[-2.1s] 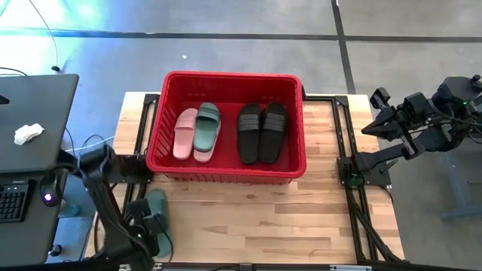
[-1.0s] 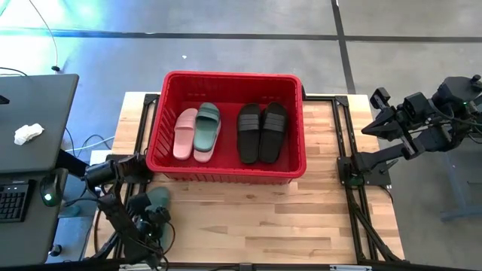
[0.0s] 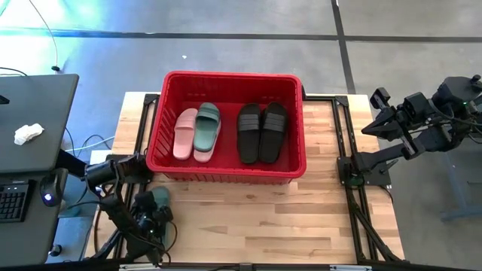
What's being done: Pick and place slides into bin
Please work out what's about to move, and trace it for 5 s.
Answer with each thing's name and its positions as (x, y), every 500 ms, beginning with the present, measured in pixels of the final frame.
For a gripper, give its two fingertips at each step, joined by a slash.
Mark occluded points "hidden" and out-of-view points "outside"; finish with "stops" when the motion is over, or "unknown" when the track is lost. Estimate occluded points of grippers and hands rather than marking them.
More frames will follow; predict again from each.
green slide sandal: (159, 221) (159, 242) (171, 265) (196, 238) (206, 167) (206, 108) (178, 107) (181, 117) (182, 119) (182, 121) (183, 123)
robot's left gripper: (154, 203)/(154, 205) (152, 219)/(152, 219) (165, 255)/(165, 256) (202, 228)/(202, 228) (217, 134)/(217, 134) (206, 86)/(206, 86) (177, 88)/(177, 88) (182, 103)/(182, 103) (181, 106)/(181, 106) (185, 111)/(185, 111) (186, 113)/(186, 114)

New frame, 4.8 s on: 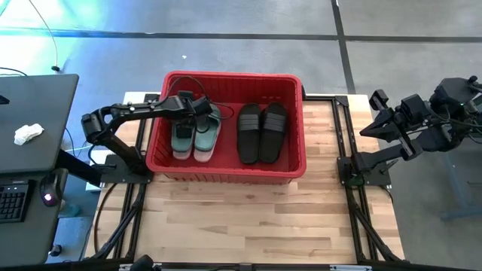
robot's left gripper: (186, 113)/(186, 113) (185, 113)/(185, 117) (185, 110)/(184, 121) (184, 105)/(183, 121) (187, 109)/(186, 125) (202, 103)/(203, 119) (252, 104)/(250, 125) (257, 125)/(257, 129) (231, 101)/(231, 102) (193, 78)/(193, 79) (147, 80)/(147, 80)
robot's right gripper: (360, 134)/(360, 134) (360, 134)/(360, 134) (360, 134)/(360, 134) (360, 134)/(360, 134) (360, 134)/(360, 134) (360, 134)/(360, 134) (360, 134)/(360, 134) (360, 134)/(360, 134) (367, 119)/(367, 119) (383, 90)/(383, 90) (428, 92)/(428, 92)

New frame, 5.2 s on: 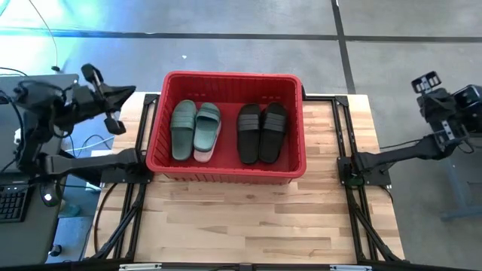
robot's left gripper: (138, 86)/(139, 86) (121, 101)/(121, 101) (102, 109)/(102, 109) (133, 117)/(133, 117) (164, 122)/(164, 122) (174, 125)/(174, 125) (181, 129)/(181, 129) stops
robot's right gripper: (428, 96)/(428, 96) (417, 107)/(417, 107) (406, 110)/(406, 110) (371, 121)/(371, 121) (351, 126)/(351, 126) (343, 130)/(343, 130) (326, 141)/(326, 141) (312, 150)/(312, 150) stops

